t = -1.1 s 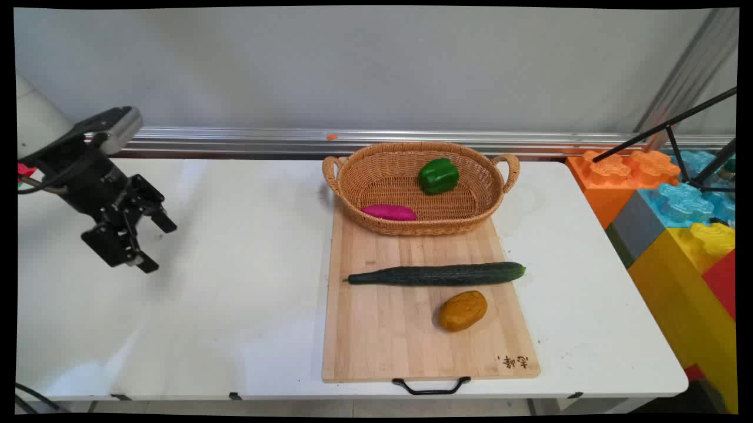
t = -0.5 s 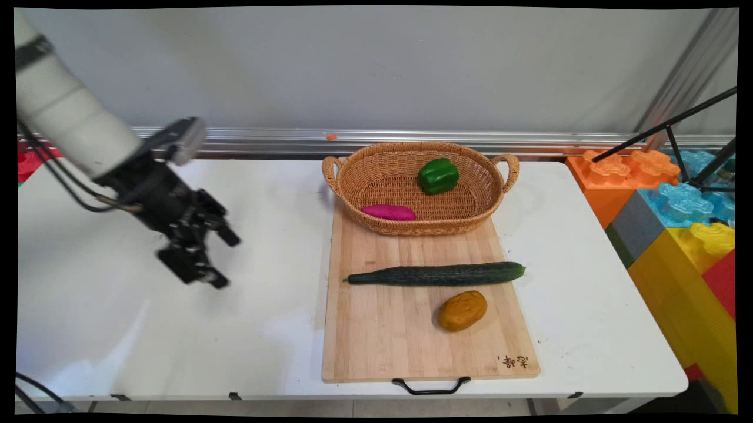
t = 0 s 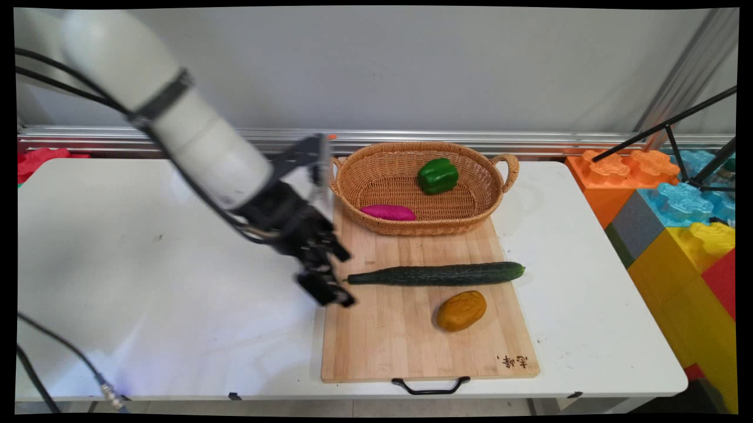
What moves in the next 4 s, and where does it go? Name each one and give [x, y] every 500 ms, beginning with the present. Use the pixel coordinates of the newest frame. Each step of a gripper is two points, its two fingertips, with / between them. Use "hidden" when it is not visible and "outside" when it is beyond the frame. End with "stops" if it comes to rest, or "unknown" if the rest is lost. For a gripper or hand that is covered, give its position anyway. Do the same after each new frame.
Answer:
yellow-brown potato: [462, 310] [462, 310] [462, 310] [463, 311] [466, 309] [478, 271] [462, 216] [419, 165] [392, 167]
black robot gripper: [346, 257]/[349, 302] [405, 264]/[419, 310] [439, 282]/[454, 325] [458, 293]/[474, 329] [467, 296]/[481, 323] [479, 260]/[492, 284] [463, 206]/[476, 227] [421, 156]/[433, 174] [394, 158]/[405, 174]

